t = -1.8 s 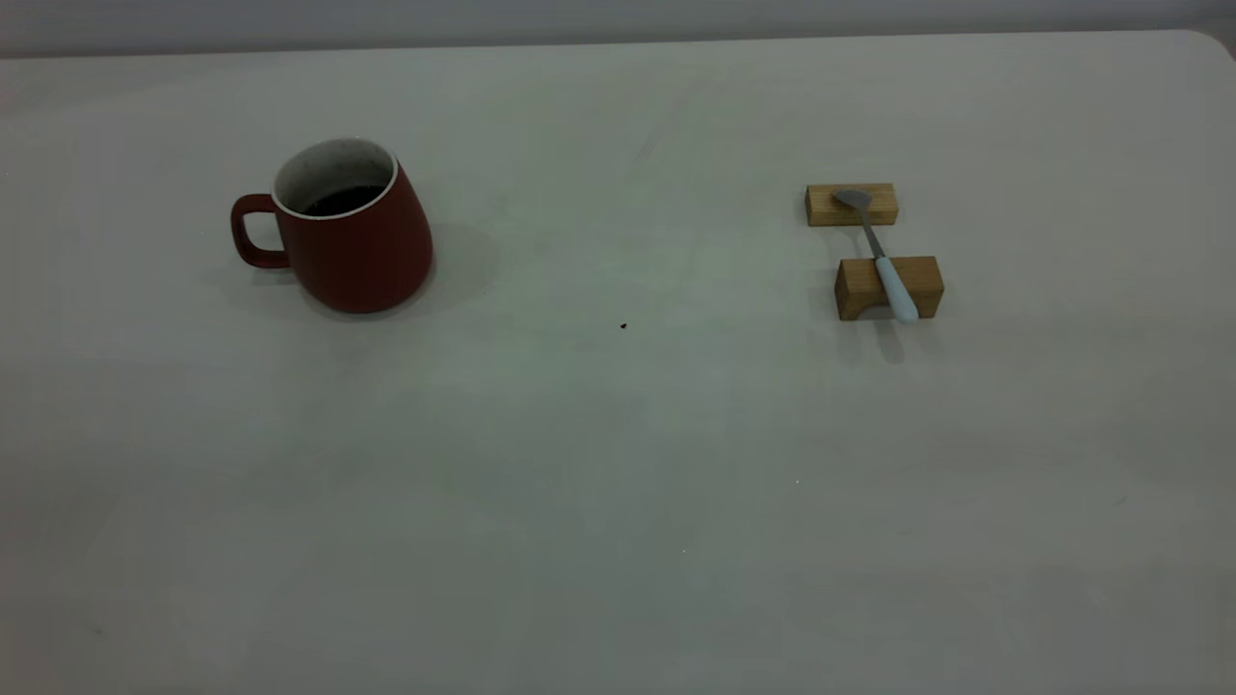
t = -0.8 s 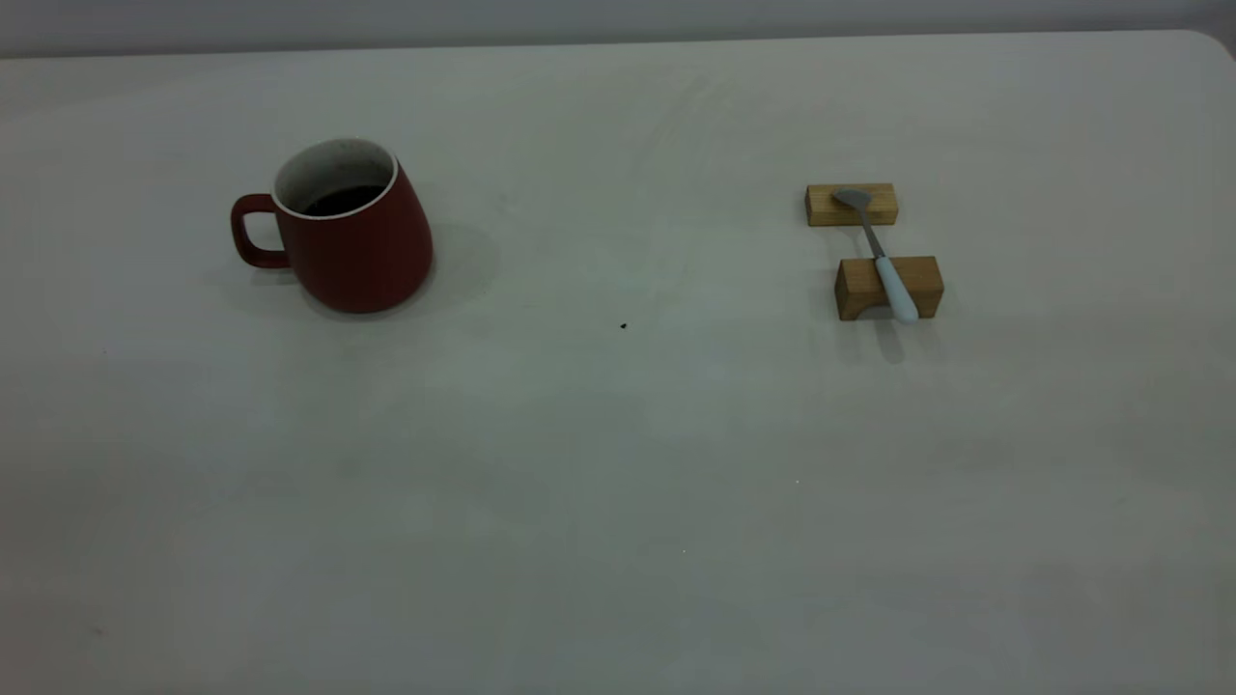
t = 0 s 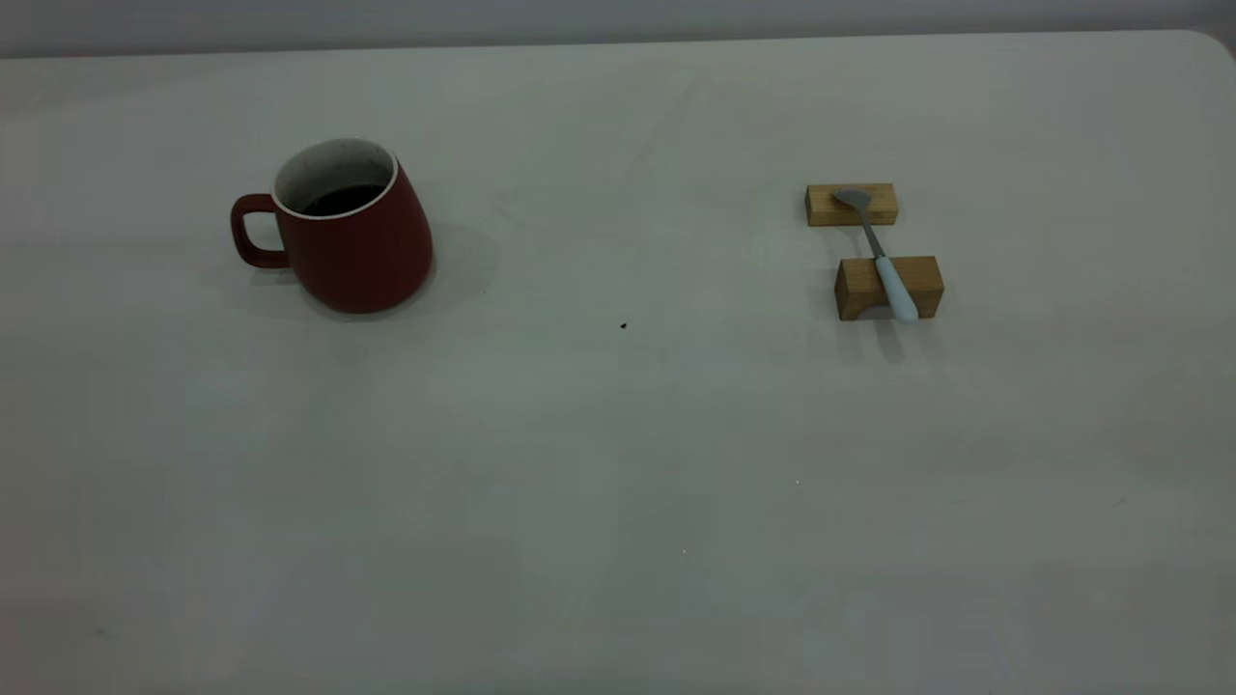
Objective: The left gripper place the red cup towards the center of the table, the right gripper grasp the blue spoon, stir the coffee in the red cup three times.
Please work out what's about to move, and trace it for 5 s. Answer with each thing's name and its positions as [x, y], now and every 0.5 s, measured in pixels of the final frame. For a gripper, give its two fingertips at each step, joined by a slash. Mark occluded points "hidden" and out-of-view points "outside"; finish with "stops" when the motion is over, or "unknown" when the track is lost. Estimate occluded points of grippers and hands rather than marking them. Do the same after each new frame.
red cup: [340, 226] [340, 226] [340, 226] [340, 226] [341, 226] [433, 212] [537, 211] [581, 214] stops
robot's left gripper: outside outside outside/[2, 117] [112, 166]/[128, 219] [242, 185]/[246, 238] [354, 181]/[350, 234] [502, 193]/[499, 248] [498, 168]/[498, 223] outside outside outside

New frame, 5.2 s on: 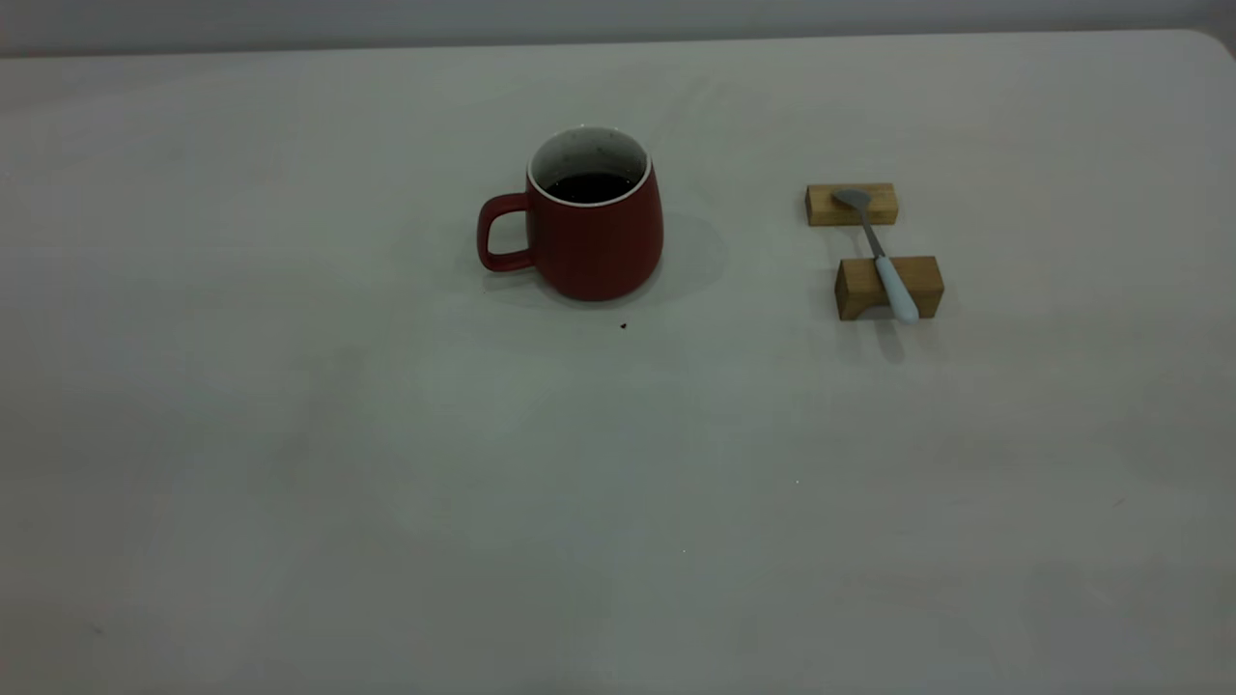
robot's right gripper: outside outside outside outside outside outside/[1185, 24] [926, 207]/[1010, 210] [867, 246]/[944, 246] [856, 309]/[931, 309] [861, 333]/[927, 332] [901, 332]/[920, 332]

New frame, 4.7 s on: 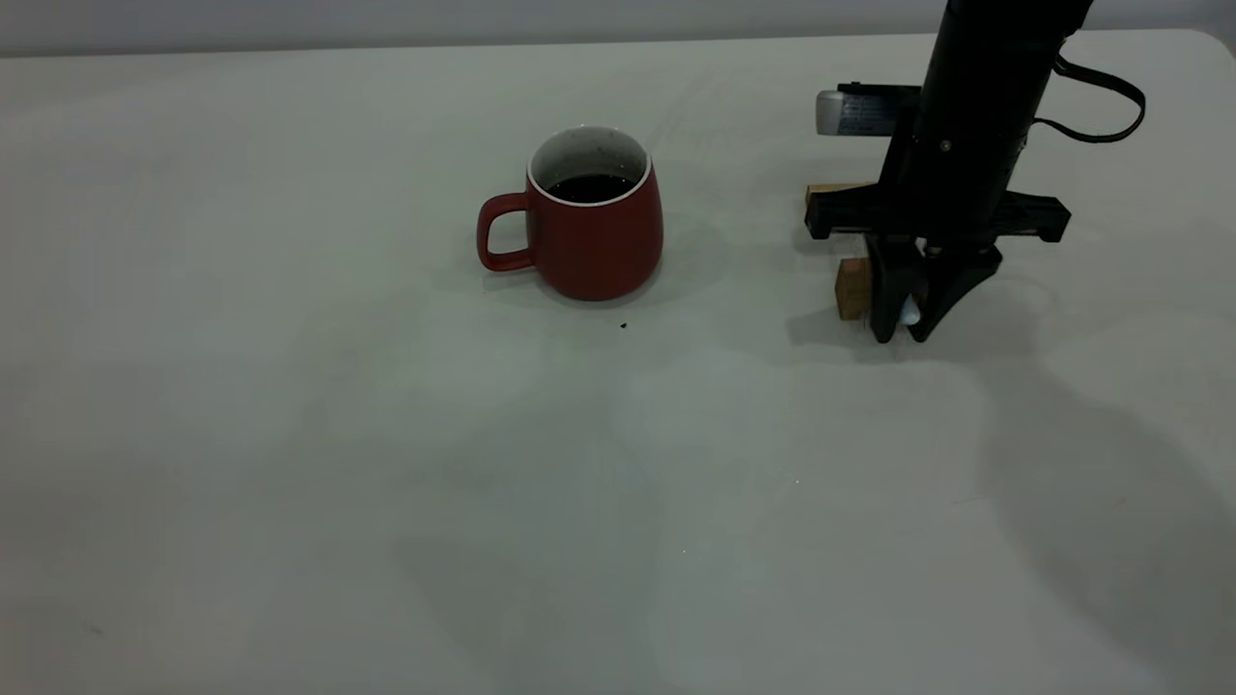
blue-handled spoon: [879, 257] hidden hidden hidden hidden [574, 122] [575, 145] [577, 130] [601, 133] [562, 126] [573, 125]
robot's right gripper: [881, 331]/[916, 330] [901, 278]/[920, 278] [583, 86]/[600, 104] outside outside [548, 43]/[545, 56] [499, 55]/[497, 69] [535, 83]/[533, 95] [540, 55]/[538, 68] [489, 75]/[488, 88] [531, 52]/[529, 66]

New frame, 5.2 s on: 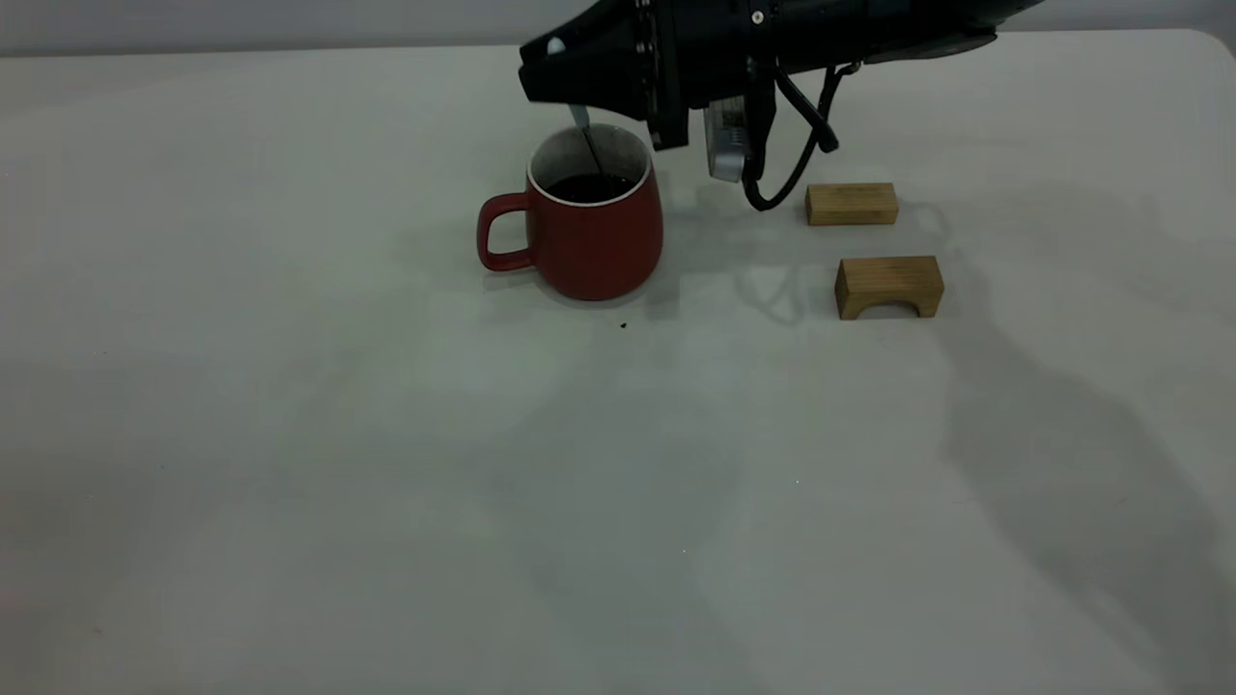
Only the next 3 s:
blue-handled spoon: [583, 126] [574, 196] stops
robot's right gripper: [531, 68]/[530, 83] [554, 111]/[581, 168] outside outside outside outside outside

